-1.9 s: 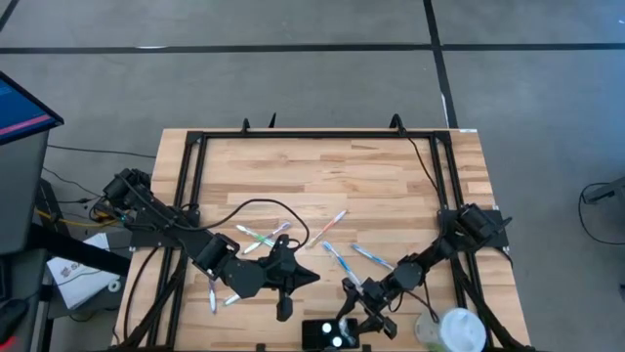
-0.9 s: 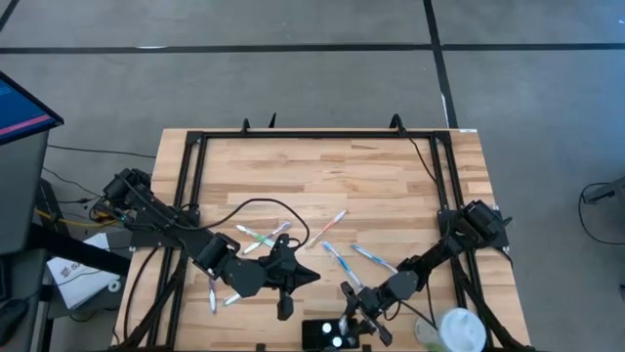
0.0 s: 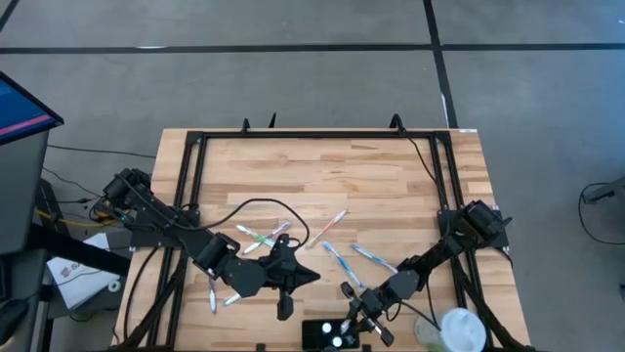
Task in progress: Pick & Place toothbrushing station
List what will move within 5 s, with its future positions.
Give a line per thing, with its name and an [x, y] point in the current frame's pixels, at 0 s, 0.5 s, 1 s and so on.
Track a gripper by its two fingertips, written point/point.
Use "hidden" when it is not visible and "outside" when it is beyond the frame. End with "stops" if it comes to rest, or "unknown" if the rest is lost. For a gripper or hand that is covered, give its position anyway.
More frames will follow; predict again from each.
robot's left gripper: [320, 276]/[320, 276] [320, 276]/[320, 276] [320, 277]/[320, 277] [320, 277]/[320, 277] [320, 276]/[320, 276] [324, 268]/[324, 268] [326, 262]/[326, 262] [327, 258]/[327, 258] stops
robot's right gripper: [341, 337]/[338, 333] [341, 336]/[333, 323] [342, 339]/[331, 321] [349, 334]/[340, 314] [360, 305]/[357, 287] [357, 275]/[360, 261] [346, 263]/[351, 248] [334, 263]/[340, 248] [333, 257]/[340, 242] [335, 252]/[338, 245] [336, 255]/[336, 255]

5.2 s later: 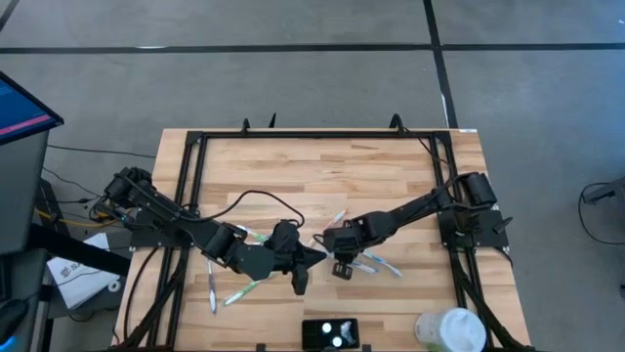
blue and white toothbrush: [349, 261] [347, 254] [344, 248] [343, 245] [343, 242] [344, 239] [343, 234] [339, 231] stops
robot's left gripper: [326, 255]/[326, 255] [326, 255]/[326, 255] [326, 254]/[326, 254] [326, 254]/[326, 254] [326, 251]/[326, 251] [322, 248]/[322, 248] [321, 249]/[321, 249] [322, 252]/[322, 252] [327, 233]/[327, 234] [328, 224]/[330, 232] [332, 219]/[333, 226]
robot's right gripper: [336, 257]/[337, 256] [331, 248]/[331, 247] [330, 242]/[330, 242] [323, 236]/[323, 236] [323, 231]/[323, 231] [331, 232]/[331, 232] [334, 219]/[334, 219] stops

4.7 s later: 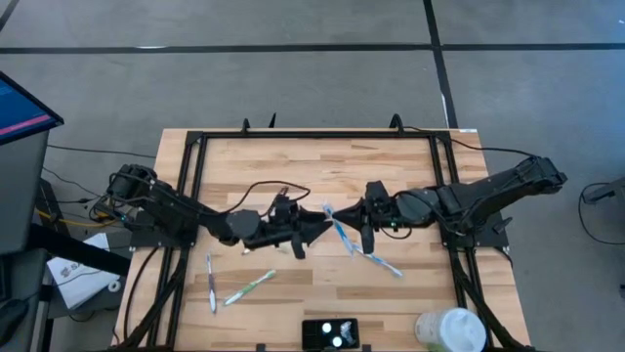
blue and white toothbrush: [339, 230] [339, 229] [340, 229] [339, 231] [340, 233] [338, 238] [336, 249] [332, 255] [327, 256] stops
robot's left gripper: [330, 217]/[332, 224] [332, 218]/[333, 226] [339, 214]/[339, 223] [339, 221]/[340, 228] [339, 224]/[340, 226] [339, 231]/[339, 231] [338, 241]/[338, 242] [336, 250]/[336, 250] [331, 246]/[331, 247] [330, 250]/[330, 251] [330, 252]/[330, 252]
robot's right gripper: [333, 216]/[333, 216] [333, 214]/[333, 214] [332, 212]/[332, 212] [332, 212]/[332, 212] [332, 214]/[332, 214] [332, 224]/[333, 221] [335, 243]/[335, 231] [337, 247]/[337, 235] [338, 253]/[337, 238] [325, 260]/[325, 243] [319, 257]/[318, 241]

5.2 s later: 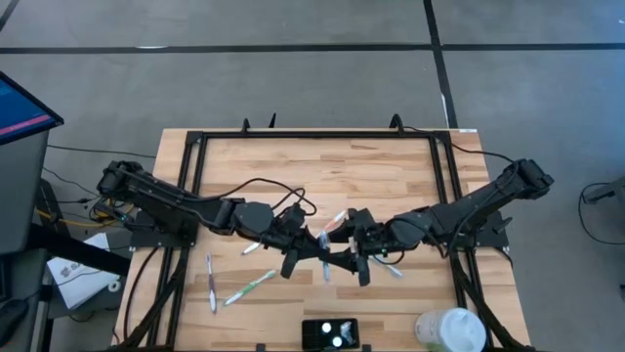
blue and white toothbrush: [325, 257] [325, 257] [325, 259] [325, 264] [330, 266] [344, 279] [368, 310] [379, 329] [382, 336] [364, 347] [353, 339]
robot's left gripper: [330, 251]/[330, 252] [330, 251]/[330, 252] [330, 252]/[330, 252] [330, 253]/[329, 256] [325, 249]/[324, 262] [317, 240]/[316, 255] [313, 245]/[313, 255] [309, 245]/[310, 252] [315, 250]/[317, 257] stops
robot's right gripper: [318, 257]/[318, 240] [319, 254]/[319, 245] [319, 251]/[319, 248] [319, 250]/[319, 250] [322, 252]/[322, 251] [336, 258]/[336, 257] [358, 301]/[358, 301] [380, 339]/[379, 338] [380, 339]/[379, 338] [362, 349]/[361, 348] [354, 345]/[353, 344]

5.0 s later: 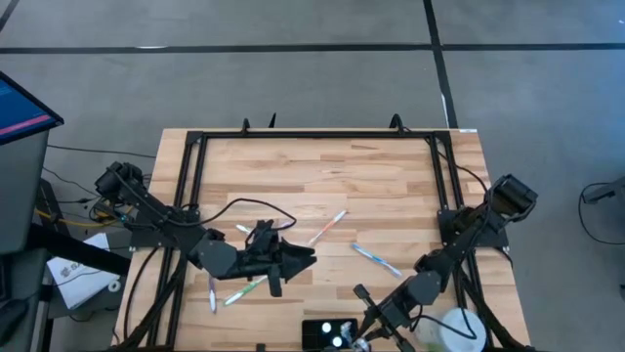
robot's right gripper: [354, 345]/[353, 344] [352, 332]/[351, 331] [350, 326]/[350, 326] [352, 335]/[351, 334] [352, 335]/[351, 334] [352, 335]/[350, 332] [351, 335]/[347, 328] [355, 340]/[344, 324] [358, 344]/[346, 327] [363, 336]/[354, 318] [375, 315]/[367, 298]

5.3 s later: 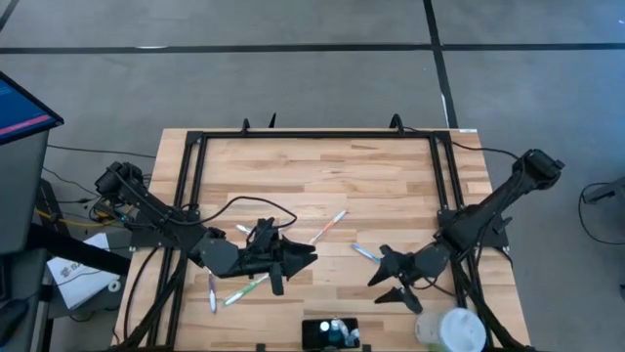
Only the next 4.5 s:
robot's left gripper: [316, 249]/[318, 256] [316, 250]/[318, 258] [313, 257]/[314, 267] [281, 256]/[284, 264] [261, 277]/[264, 283] stops
robot's right gripper: [375, 303]/[369, 287] [377, 286]/[373, 270] [356, 242]/[356, 229] [327, 230]/[328, 216] [313, 230]/[315, 216] [316, 235]/[317, 220] [317, 240]/[317, 225] stops

